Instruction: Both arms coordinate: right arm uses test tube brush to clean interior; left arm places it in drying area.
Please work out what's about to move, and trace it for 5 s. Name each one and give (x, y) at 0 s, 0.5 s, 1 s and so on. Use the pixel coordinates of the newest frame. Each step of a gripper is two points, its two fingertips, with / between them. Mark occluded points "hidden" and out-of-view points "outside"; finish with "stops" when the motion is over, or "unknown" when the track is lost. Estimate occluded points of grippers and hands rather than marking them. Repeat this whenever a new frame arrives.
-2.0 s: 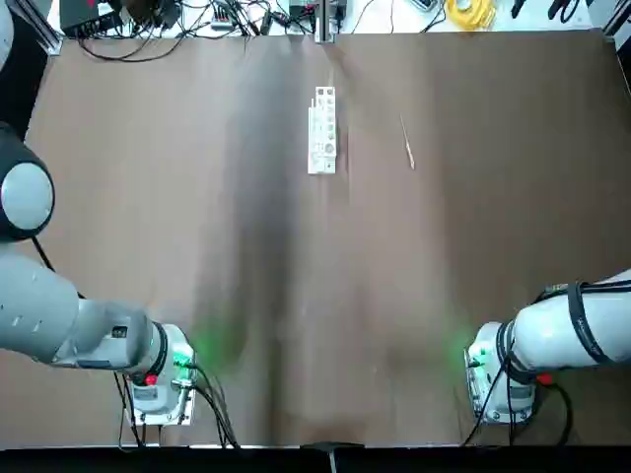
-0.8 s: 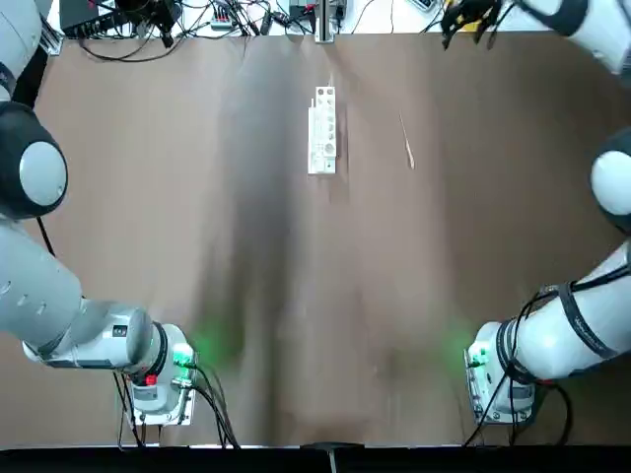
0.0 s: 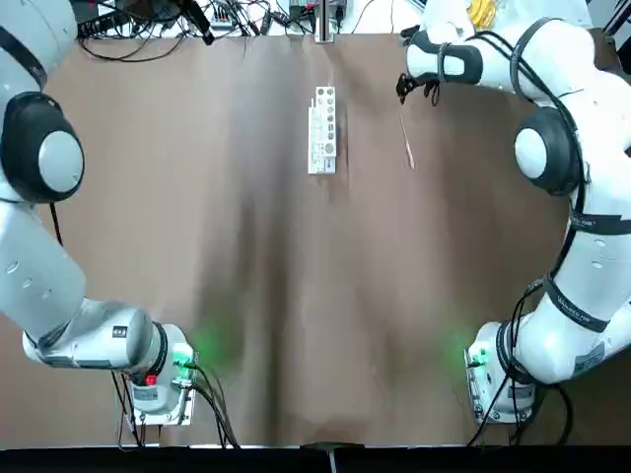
test tube brush: (407, 143) (407, 143) (407, 143) (406, 143) (403, 143) (411, 133) (406, 120) (398, 106) (390, 94) (371, 78) (353, 61)
left gripper: (211, 42)/(206, 9) (231, 50)/(223, 16) (257, 53)/(247, 23) (268, 57)/(259, 29) (282, 64)/(272, 33) (291, 68)/(281, 38) (295, 73)/(288, 44) (299, 78)/(294, 49) (301, 81)/(298, 52) (295, 77)/(292, 49) (294, 77)/(291, 48)
right gripper: (402, 103)/(426, 97) (394, 126)/(417, 120) (392, 136)/(412, 132) (396, 135)/(405, 133) (398, 132)/(401, 132) (401, 121)/(404, 121) (395, 108)/(398, 108) (387, 96)/(390, 96) (380, 85)/(383, 86) (363, 70)/(365, 73) (349, 51)/(351, 56)

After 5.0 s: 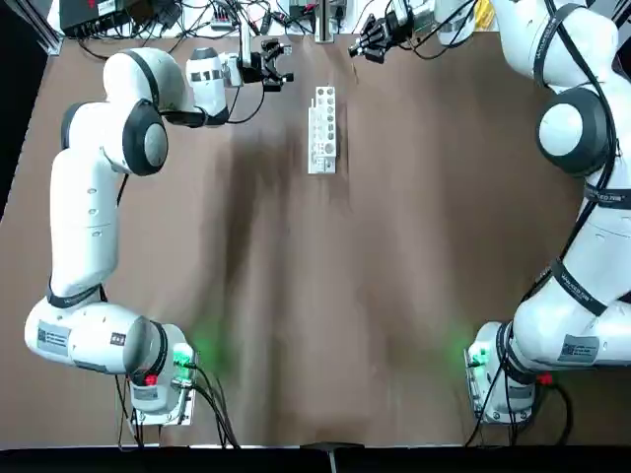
test tube brush: (353, 61) (345, 55) (337, 49) (331, 46) (331, 51) (330, 54) (330, 57) (329, 62) (329, 69) (329, 74) (329, 76)
left gripper: (294, 77)/(291, 48) (293, 77)/(290, 48) (293, 77)/(290, 48) (293, 77)/(290, 48) (293, 77)/(290, 49) (294, 79)/(291, 50) (294, 80)/(291, 51) (295, 82)/(292, 54) (296, 85)/(294, 58) (299, 90)/(297, 63) (303, 93)/(301, 66)
right gripper: (349, 51)/(351, 56) (342, 42)/(344, 47) (335, 32)/(336, 37) (330, 27)/(331, 32) (329, 32)/(330, 37) (328, 35)/(329, 40) (327, 37)/(328, 42) (326, 41)/(327, 46) (326, 49)/(327, 54) (326, 54)/(327, 59) (326, 55)/(327, 60)

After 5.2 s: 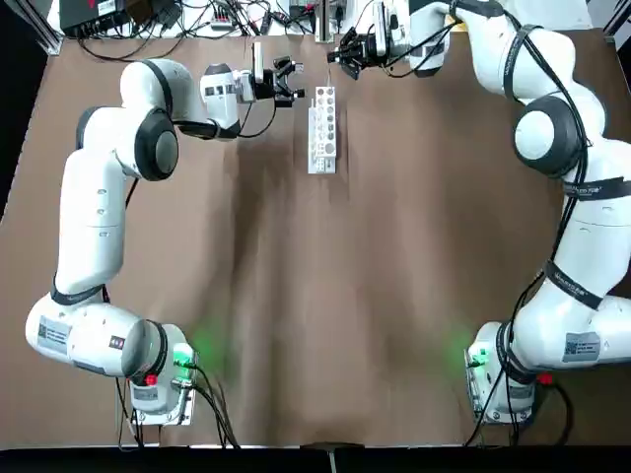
test tube brush: (329, 76) (329, 75) (329, 74) (331, 72) (331, 66) (332, 58) (333, 52) (339, 52) (354, 63) (367, 75) (381, 87)
left gripper: (305, 94)/(303, 67) (308, 97)/(306, 72) (308, 97)/(306, 71) (311, 99)/(309, 73) (312, 97)/(310, 71) (312, 97)/(310, 71) (316, 100)/(314, 75) (321, 104)/(319, 79) (325, 105)/(324, 80) (328, 102)/(328, 81) (331, 98)/(331, 83)
right gripper: (326, 55)/(327, 60) (326, 54)/(327, 59) (326, 53)/(327, 58) (329, 51)/(330, 56) (329, 45)/(330, 50) (331, 37)/(332, 42) (332, 31)/(333, 36) (338, 30)/(339, 35) (350, 40)/(352, 45) (362, 53)/(364, 57) (373, 65)/(375, 69)

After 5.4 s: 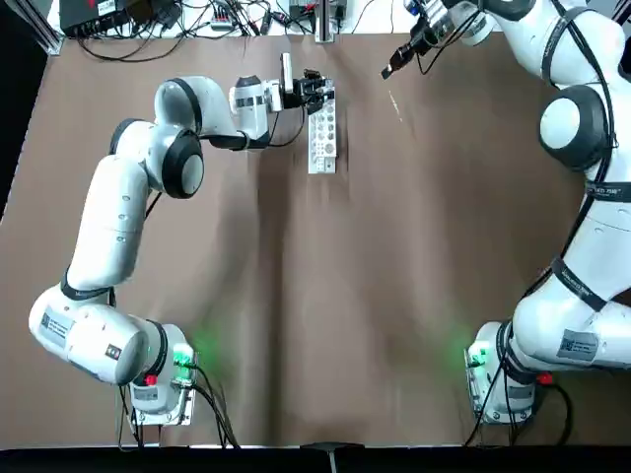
test tube brush: (391, 97) (389, 100) (384, 113) (381, 126) (381, 136) (379, 142) stops
clear glass test tube: (330, 91) (330, 91) (330, 92) (330, 90) (330, 74) (329, 56) (326, 49) (322, 47) (318, 46) (316, 49) (314, 54)
left gripper: (333, 96)/(333, 84) (334, 93)/(333, 85) (334, 92)/(333, 84) (334, 88)/(333, 81) (335, 69)/(334, 61) (334, 45)/(332, 38) (330, 39)/(328, 32) (325, 40)/(324, 35) (320, 42)/(319, 37) (318, 50)/(318, 49) (317, 59)/(317, 61)
right gripper: (383, 75)/(385, 78) (383, 82)/(385, 84) (381, 98)/(384, 99) (380, 114)/(383, 114) (380, 125)/(383, 125) (378, 128)/(385, 130) (396, 106)/(410, 109) (426, 72)/(448, 75) (455, 38)/(485, 42) (483, 22)/(517, 26) (510, 9)/(548, 13)

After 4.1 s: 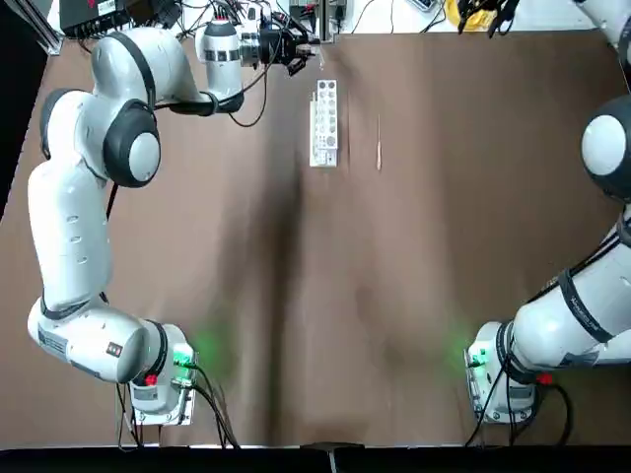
clear glass test tube: (317, 45) (315, 50) (314, 54) (313, 53) (310, 50) (311, 57) (312, 62) (311, 62) (310, 60) (313, 62) (315, 63)
left gripper: (319, 42)/(318, 37) (318, 51)/(317, 50) (317, 60)/(317, 63) (317, 60)/(317, 66) (314, 57)/(314, 64) (314, 64)/(315, 71) (314, 69)/(315, 76) (314, 68)/(315, 75) (313, 66)/(314, 73) (316, 68)/(317, 75) (318, 69)/(319, 75)
right gripper: (459, 33)/(490, 37) (487, 20)/(521, 24) (514, 7)/(552, 11) (517, 17)/(555, 18) (519, 31)/(556, 29) stops

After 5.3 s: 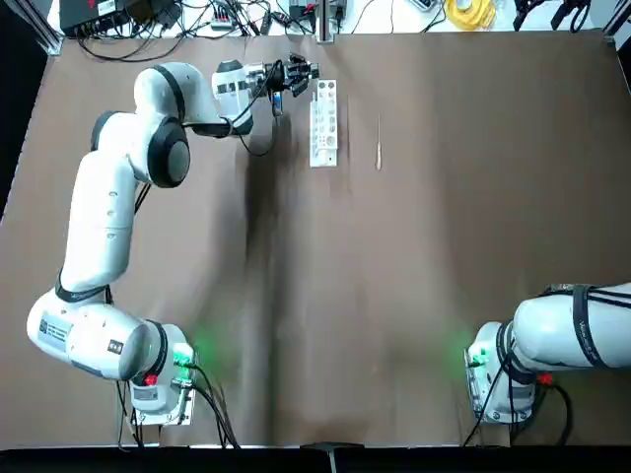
clear glass test tube: (315, 62) (312, 61) (312, 62) (314, 65) (314, 68) (313, 73) (313, 75) (313, 82) stops
left gripper: (318, 68)/(319, 75) (315, 67)/(316, 74) (315, 68)/(315, 75) (316, 71)/(317, 78) (316, 73)/(317, 80) (315, 77)/(317, 84) (315, 80)/(317, 87) (312, 72)/(315, 93) (296, 49)/(295, 81) (252, 35)/(238, 62) (203, 24)/(175, 42)

